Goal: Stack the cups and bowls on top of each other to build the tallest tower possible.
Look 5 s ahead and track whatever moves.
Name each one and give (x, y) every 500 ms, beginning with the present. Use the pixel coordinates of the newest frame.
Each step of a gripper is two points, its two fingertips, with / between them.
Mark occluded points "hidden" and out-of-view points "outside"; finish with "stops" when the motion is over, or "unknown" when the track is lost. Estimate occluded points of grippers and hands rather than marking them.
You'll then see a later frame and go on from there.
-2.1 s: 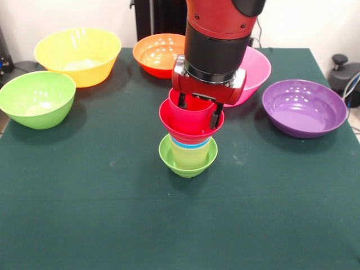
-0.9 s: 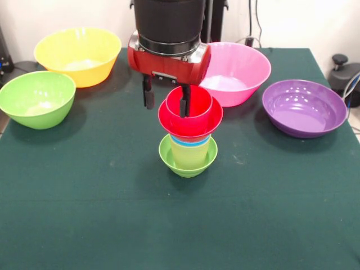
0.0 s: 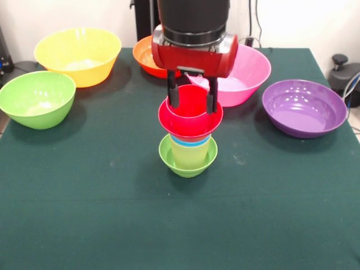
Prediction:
gripper: (208, 112)/(181, 107) (216, 87)/(187, 83) (222, 65)/(189, 61) (223, 58)/(188, 55) (224, 58)/(188, 55) (225, 58)/(189, 55) (222, 58)/(186, 54) (192, 54)/(157, 49) (146, 56)/(113, 49) (101, 58)/(70, 49) (57, 70)/(27, 59)

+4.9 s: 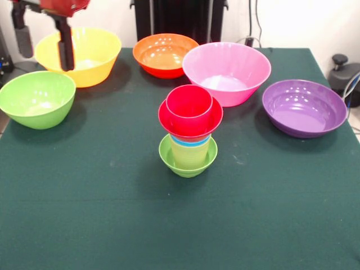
gripper: (63, 67)/(33, 57) (38, 82)/(9, 71) (51, 101)/(23, 91) (72, 112)/(45, 103) (85, 110)/(60, 102) (96, 96)/(72, 88) (94, 95)/(70, 87) (95, 95)/(70, 87) (96, 96)/(71, 88) (108, 87)/(83, 80) (144, 71)/(116, 64)

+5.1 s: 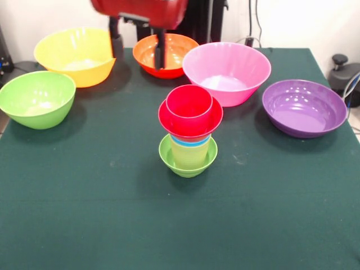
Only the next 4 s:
gripper: (158, 67)/(128, 60) (197, 58)/(163, 52) (251, 47)/(215, 40) (310, 58)/(272, 49) (341, 97)/(306, 87) (338, 131)/(309, 119) (334, 140)/(307, 127) outside/(345, 126) outside/(356, 126)

